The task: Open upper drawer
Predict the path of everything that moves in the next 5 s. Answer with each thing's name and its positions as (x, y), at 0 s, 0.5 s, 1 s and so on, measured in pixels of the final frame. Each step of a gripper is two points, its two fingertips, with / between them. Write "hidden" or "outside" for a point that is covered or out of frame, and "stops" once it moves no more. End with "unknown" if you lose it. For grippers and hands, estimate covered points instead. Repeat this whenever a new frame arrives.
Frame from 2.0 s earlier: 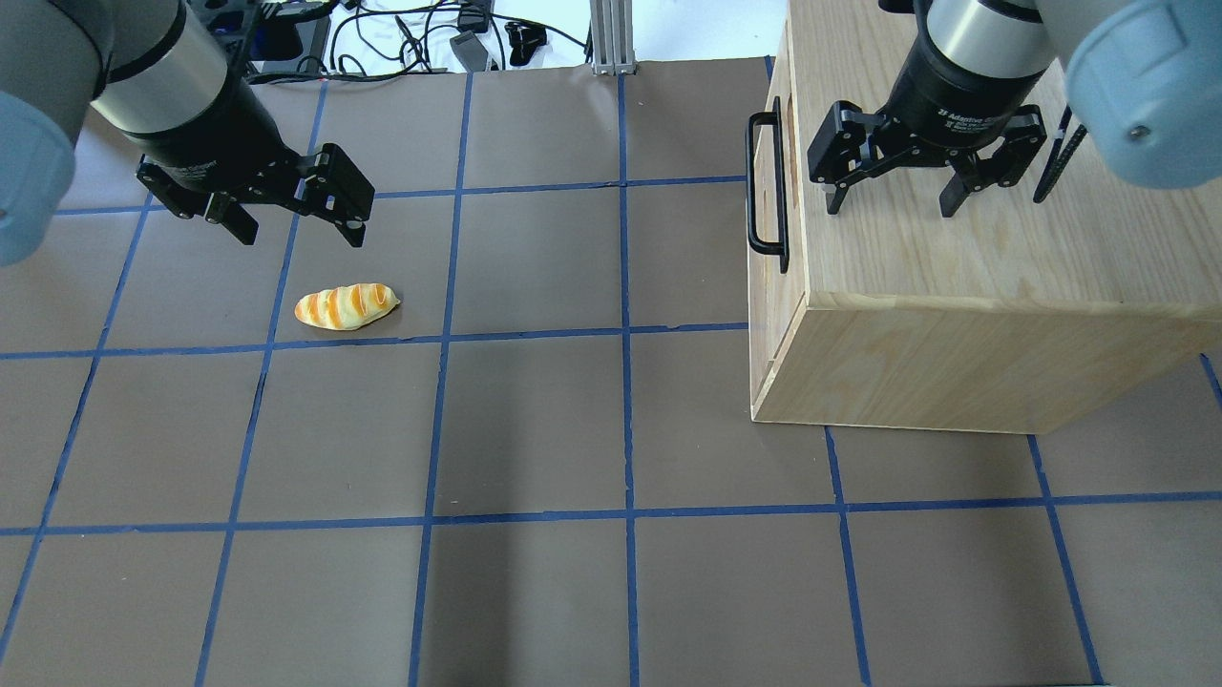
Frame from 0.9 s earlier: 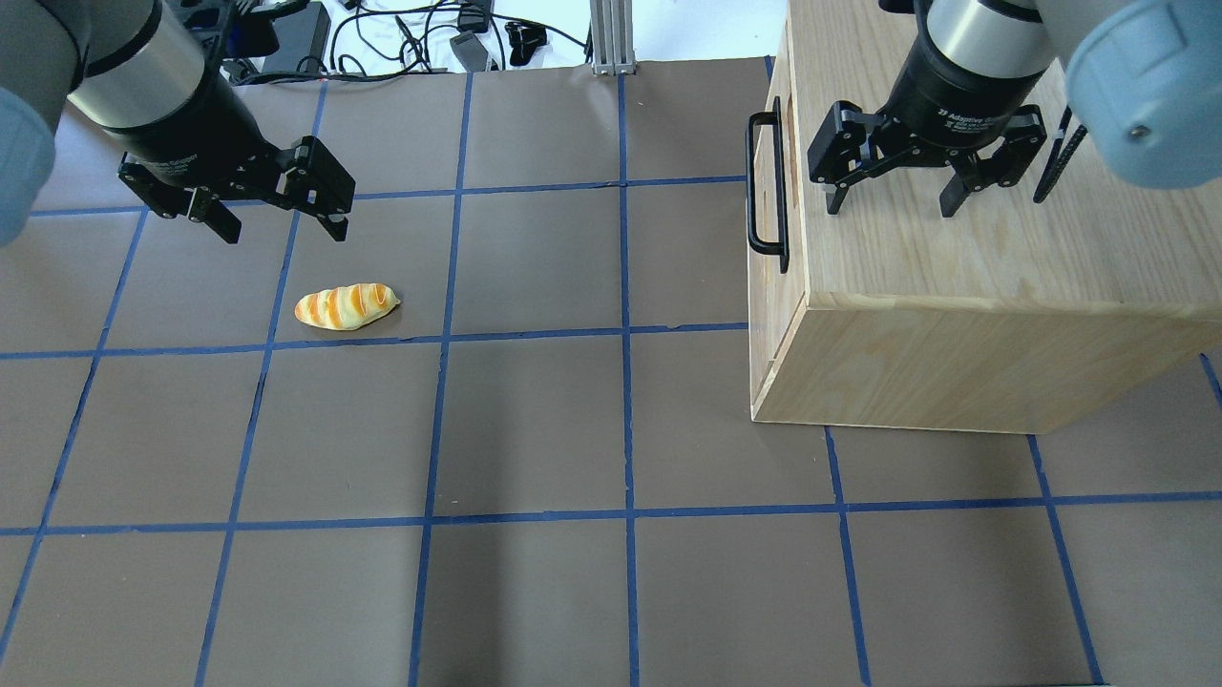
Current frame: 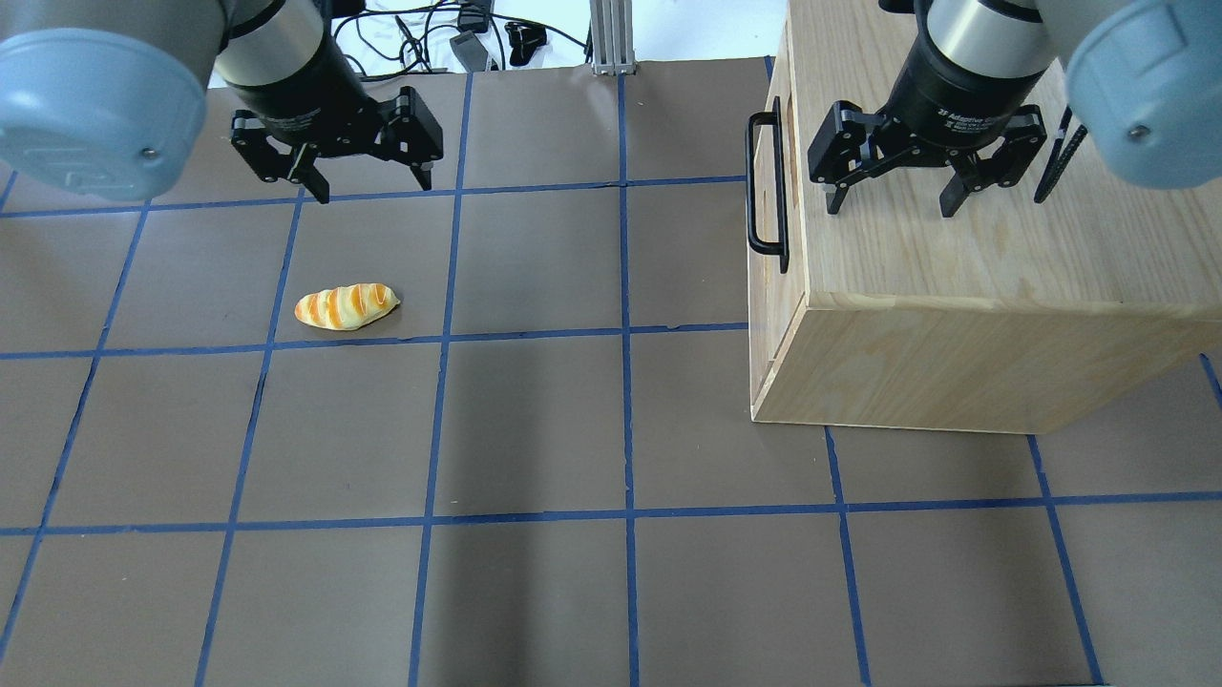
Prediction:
robot's left gripper: (330, 196)/(423, 184) (450, 175)/(539, 160) (546, 165)/(633, 148) (611, 174)/(696, 156) (653, 188)/(736, 168) (668, 195)/(751, 173) (675, 198)/(758, 175) (679, 204)/(762, 181) (678, 211)/(760, 189) (675, 213)/(756, 192) (660, 205)/(741, 187)

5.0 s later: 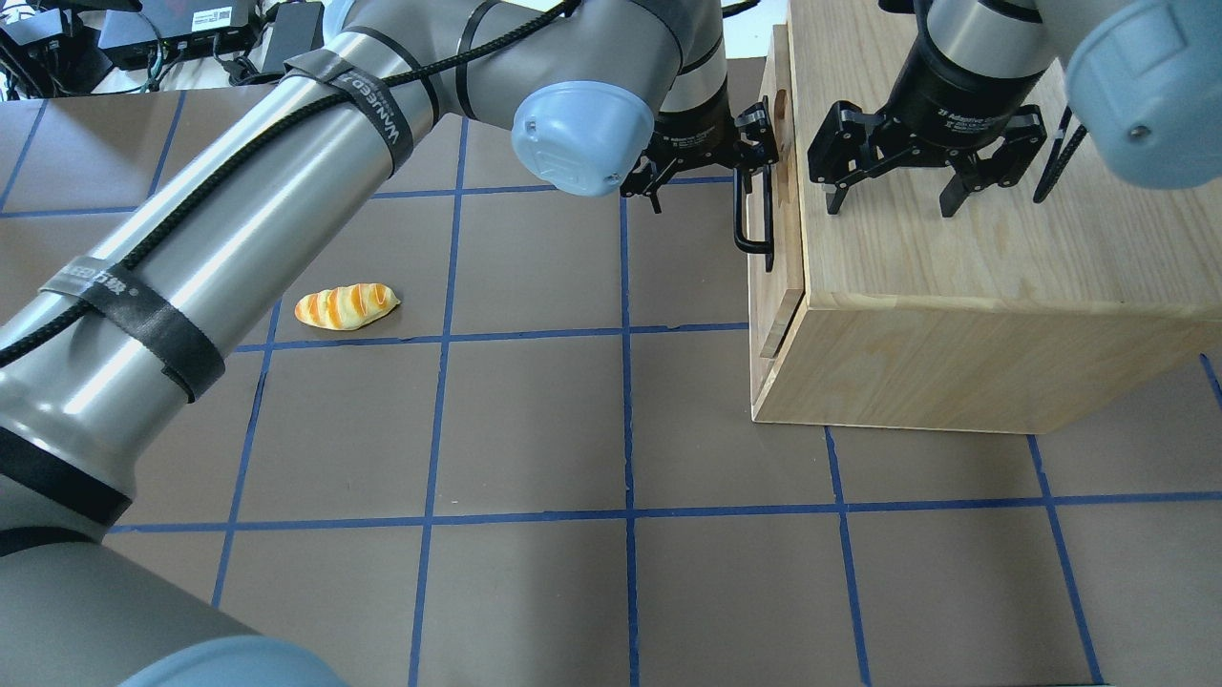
wooden upper drawer with black handle: (884, 195) (870, 195) (853, 193) (827, 193) (796, 193) (776, 191) (756, 191) (738, 191) stops
robot's left gripper: (660, 205)/(741, 187) (647, 198)/(729, 181) (631, 194)/(712, 176) (609, 192)/(689, 173) (578, 184)/(658, 164) (557, 183)/(637, 162) (542, 180)/(621, 158) (524, 178)/(602, 154) (515, 172)/(596, 145) (453, 161)/(544, 137) (289, 140)/(389, 129)

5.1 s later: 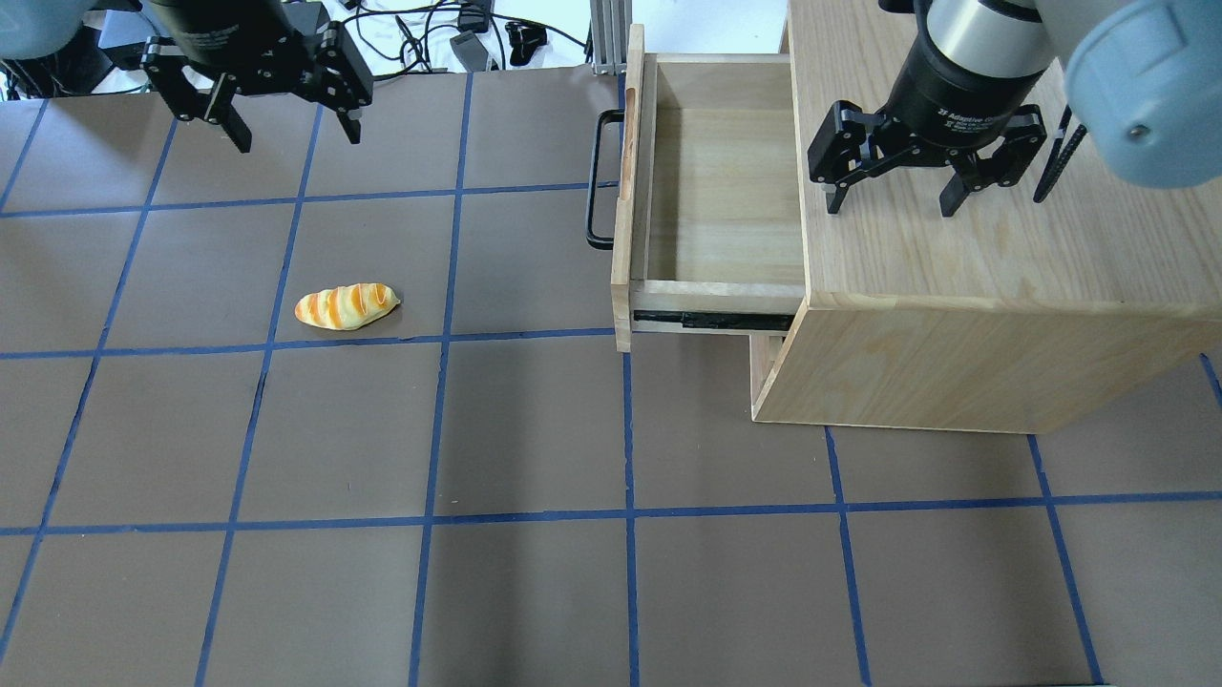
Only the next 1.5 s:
robot's left gripper: (256, 145)/(357, 136) (212, 185)/(312, 179) (209, 197)/(310, 192) (218, 198)/(318, 195)

